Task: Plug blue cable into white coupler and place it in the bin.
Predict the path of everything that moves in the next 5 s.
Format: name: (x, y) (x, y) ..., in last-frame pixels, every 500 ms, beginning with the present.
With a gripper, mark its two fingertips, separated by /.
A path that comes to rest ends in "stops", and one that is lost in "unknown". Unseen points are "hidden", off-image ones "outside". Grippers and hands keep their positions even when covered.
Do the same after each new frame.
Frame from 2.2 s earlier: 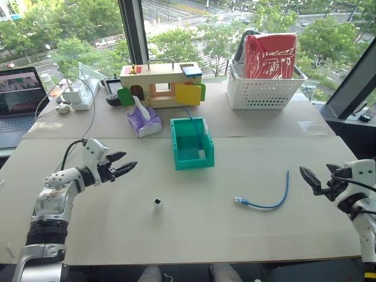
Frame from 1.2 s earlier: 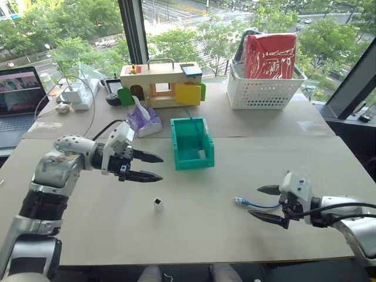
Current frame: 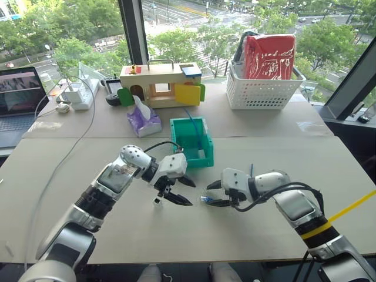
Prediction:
blue ethernet cable: (236, 193) (239, 193) (243, 193) (257, 179) (277, 147) (277, 146) (278, 145) (280, 137) (282, 126) (281, 121) (276, 122)
left gripper: (196, 187)/(193, 205) (204, 190)/(200, 206) (212, 197)/(210, 207) (225, 187)/(225, 192) (241, 163)/(242, 168) (242, 162)/(243, 166) (236, 157)/(238, 168) (195, 138)/(202, 157) (147, 141)/(156, 158) (151, 176)/(162, 192) (160, 184)/(177, 200)
right gripper: (206, 188)/(206, 203) (219, 183)/(215, 207) (238, 188)/(230, 211) (247, 185)/(240, 201) (253, 152)/(249, 153) (252, 151)/(246, 151) (251, 158)/(247, 159) (252, 152)/(248, 153) (252, 142)/(249, 144) (251, 138)/(247, 139) (247, 139)/(244, 140)

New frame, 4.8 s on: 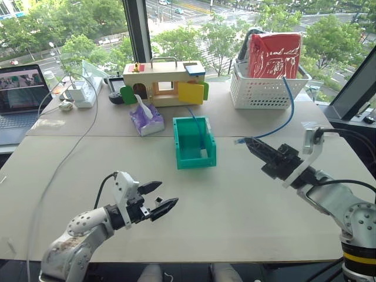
blue ethernet cable: (277, 120) (276, 125) (278, 129) (286, 129) (291, 134) (281, 146) (263, 169) (262, 172) (267, 173) (266, 176) (264, 175)
small white coupler: (159, 204) (159, 204) (157, 198) (169, 186) (195, 182) (227, 198) (225, 196) stops
left gripper: (162, 182)/(179, 199) (156, 188)/(175, 203) (155, 194)/(164, 201) (168, 183)/(172, 190) (195, 179)/(196, 188) (227, 196)/(227, 204) (223, 194)/(225, 204) stops
right gripper: (247, 137)/(244, 139) (247, 141)/(243, 143) (248, 144)/(245, 145) (254, 145)/(251, 147) (258, 153)/(254, 155) (251, 173)/(248, 175) (234, 189)/(230, 191) (234, 192)/(231, 193) (239, 188)/(235, 189) (238, 191)/(234, 192) (237, 191)/(233, 193)

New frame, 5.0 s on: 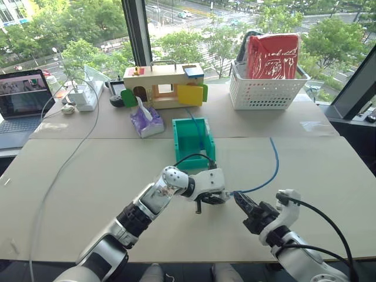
blue ethernet cable: (264, 175) (263, 168) (260, 166) (255, 164) (250, 164) (246, 166) (243, 168) (260, 168) (256, 105) (188, 110) (184, 125)
small white coupler: (225, 196) (227, 194) (226, 193) (224, 193) (221, 193) (218, 194) (215, 196) (226, 193) (220, 148) (190, 152) (184, 155)
left gripper: (223, 193)/(225, 202) (225, 192)/(227, 200) (224, 191)/(226, 199) (222, 191)/(224, 199) (219, 191)/(221, 199) (216, 192)/(219, 200) (213, 193)/(216, 202) (192, 183)/(197, 197) (174, 172)/(180, 187) (170, 173)/(179, 187) (170, 164)/(178, 178)
right gripper: (237, 191)/(233, 193) (238, 189)/(234, 191) (236, 189)/(233, 190) (234, 188)/(230, 189) (230, 188)/(227, 190) (227, 189)/(223, 190) (225, 191)/(222, 193) (239, 187)/(235, 189) (232, 138)/(229, 141) (195, 140)/(192, 144) (216, 103)/(201, 112)

